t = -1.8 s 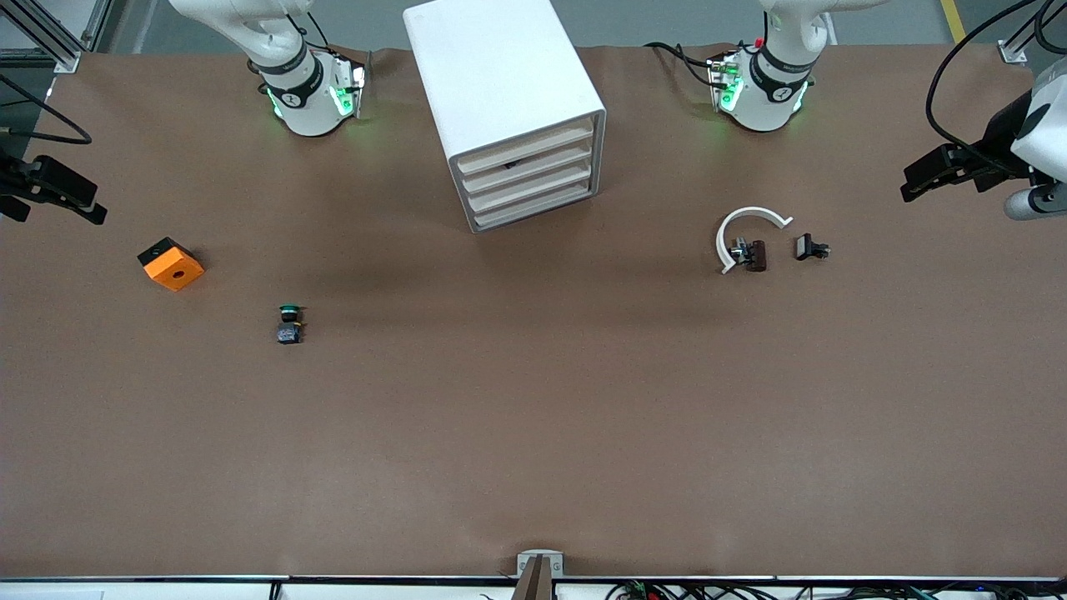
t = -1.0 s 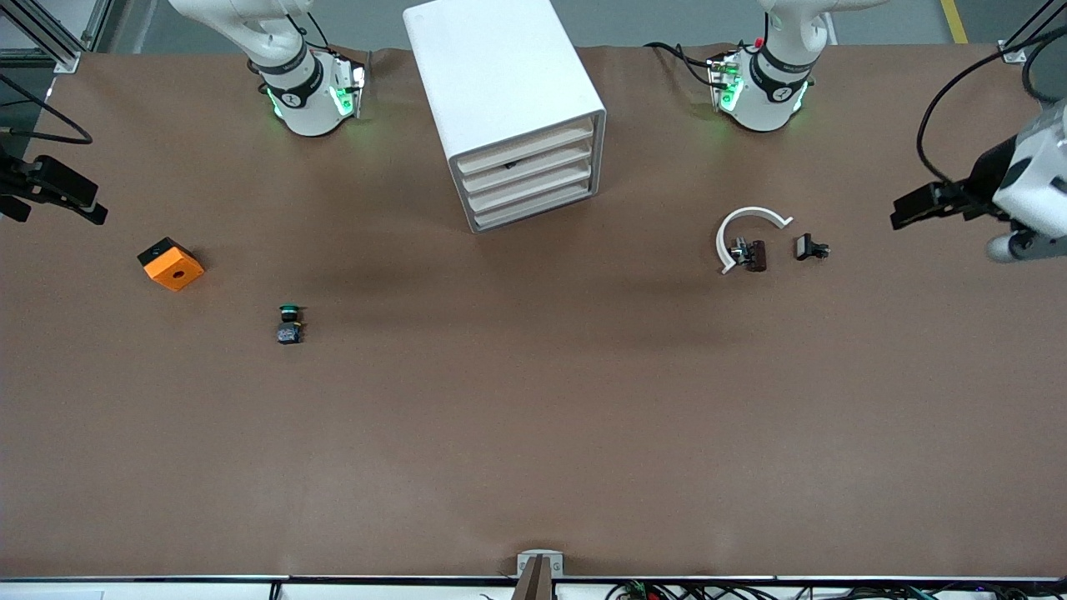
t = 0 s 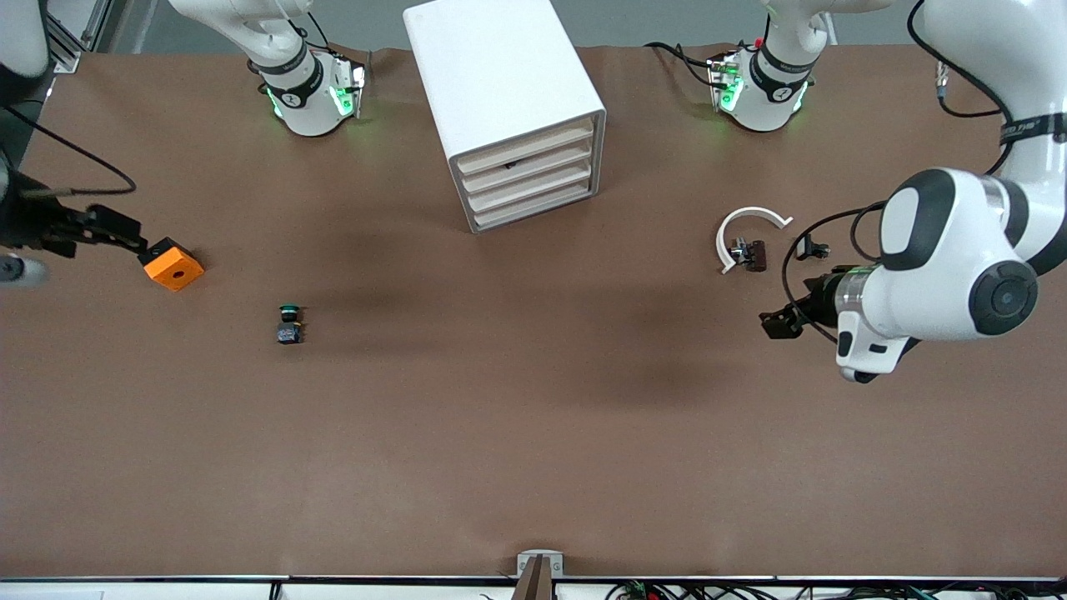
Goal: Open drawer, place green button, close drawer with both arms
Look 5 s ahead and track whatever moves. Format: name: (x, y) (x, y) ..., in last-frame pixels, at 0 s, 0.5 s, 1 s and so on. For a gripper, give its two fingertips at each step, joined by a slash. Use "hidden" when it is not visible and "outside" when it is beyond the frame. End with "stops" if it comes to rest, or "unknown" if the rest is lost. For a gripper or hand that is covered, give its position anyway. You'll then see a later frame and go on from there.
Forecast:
green push button: (290, 323) (290, 323) (290, 323) (290, 323) (290, 323) (290, 323) (290, 323) (288, 321) (278, 310) (268, 299) (300, 268)
white drawer: (518, 153) (518, 153) (518, 153) (518, 153) (518, 153) (518, 153) (518, 153) (520, 157) (526, 173) (533, 188) (539, 204)
robot's left gripper: (764, 319)/(804, 287) (705, 340)/(731, 299) (651, 333)/(658, 287) (598, 290)/(592, 249) (561, 243)/(555, 205) (546, 204)/(543, 181) (535, 188)/(532, 172) (535, 185)/(534, 180) (542, 200)/(542, 195) (551, 221)/(550, 216) (563, 245)/(562, 240)
robot's right gripper: (79, 253)/(144, 250) (173, 322)/(226, 318) (221, 338)/(269, 333) (242, 336)/(286, 331) (254, 339)/(297, 334) (261, 338)/(303, 333) (264, 333)/(306, 328) (278, 333)/(296, 331) (278, 330)/(296, 327) (256, 317)/(276, 315) (278, 285)/(302, 285)

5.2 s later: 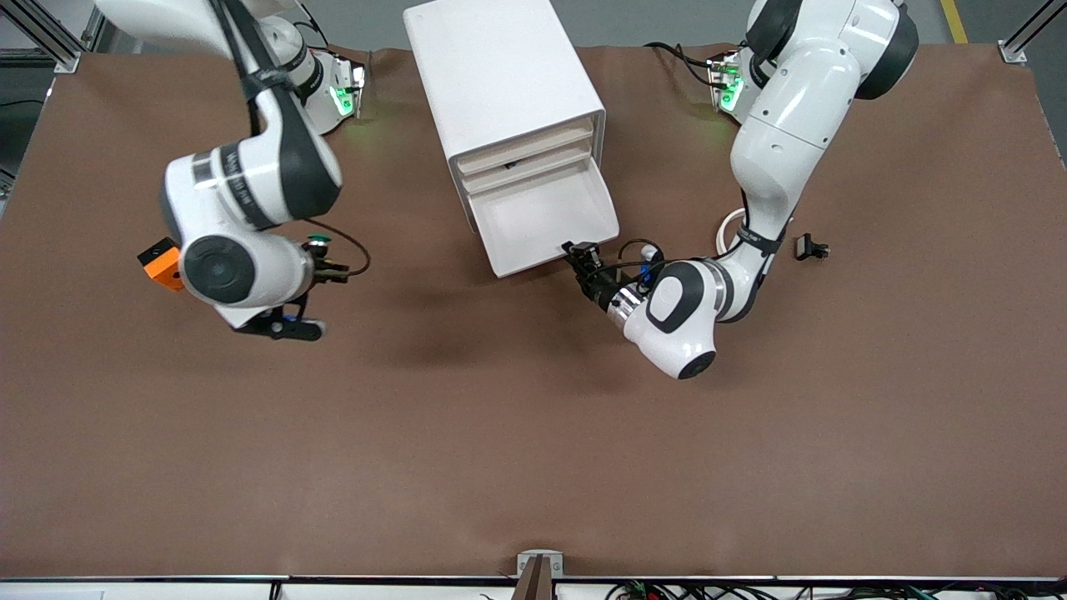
green push button: (317, 255) hidden hidden (519, 213) (538, 218) (548, 223) stops
robot's left gripper: (565, 251)/(564, 244) (576, 287)/(572, 253) (619, 324)/(611, 281) (684, 362)/(684, 310) (719, 366)/(742, 318) (737, 366)/(777, 329) (744, 358)/(790, 331) (724, 345)/(767, 321) (704, 308)/(749, 293) (660, 288)/(706, 281) (621, 272)/(665, 268)
robot's right gripper: (304, 268)/(327, 270) (398, 218)/(419, 227) (460, 210)/(475, 227) (505, 209)/(515, 228) (520, 208)/(529, 226) (533, 218)/(542, 236) (533, 218)/(542, 236) (537, 217)/(547, 236) (531, 207)/(550, 247) (483, 177)/(512, 221) (374, 170)/(421, 205)

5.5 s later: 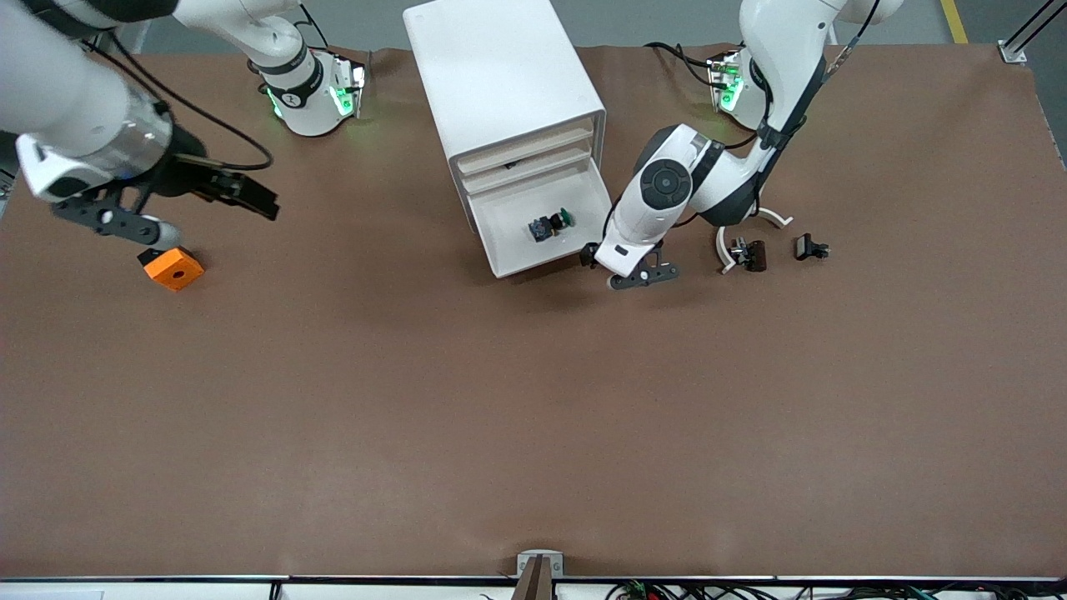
green push button: (550, 223) (543, 203) (535, 183) hidden hidden hidden hidden hidden hidden hidden hidden
white drawer: (540, 208) (532, 187) (523, 166) (520, 158) stops
robot's left gripper: (592, 264)/(633, 256) (575, 249)/(615, 240) (550, 219)/(590, 213) (536, 199)/(575, 192) (542, 219)/(581, 208) (621, 288)/(659, 266) (700, 312)/(739, 284) (769, 342)/(811, 315) (823, 331)/(870, 304) (885, 273)/(945, 248) (935, 237)/(1007, 224)
robot's right gripper: (217, 196)/(275, 212) (106, 224)/(165, 228) (59, 224)/(122, 226) (54, 218)/(119, 222) (37, 213)/(104, 217) stops

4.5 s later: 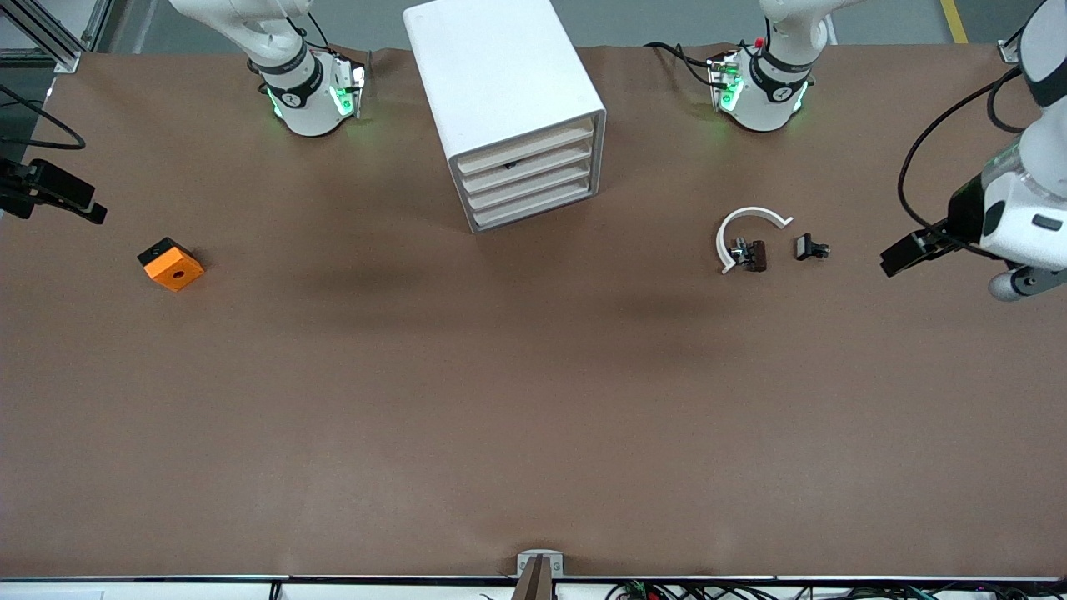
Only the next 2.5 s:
robot's left gripper: (887, 271)/(947, 247) (935, 235)/(1008, 222) (921, 199)/(993, 190) (901, 191)/(970, 185) stops

